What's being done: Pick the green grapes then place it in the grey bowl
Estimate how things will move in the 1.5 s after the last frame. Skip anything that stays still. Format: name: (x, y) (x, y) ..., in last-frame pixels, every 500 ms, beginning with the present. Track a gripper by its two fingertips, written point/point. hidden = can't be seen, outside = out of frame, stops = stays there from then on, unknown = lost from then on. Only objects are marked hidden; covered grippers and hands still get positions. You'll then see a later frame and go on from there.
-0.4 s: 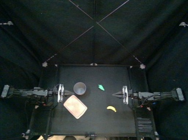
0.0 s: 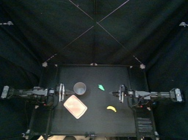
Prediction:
right gripper: (109, 93)/(109, 93) (104, 91)/(106, 86) (102, 90)/(105, 85) (100, 90)/(103, 85)

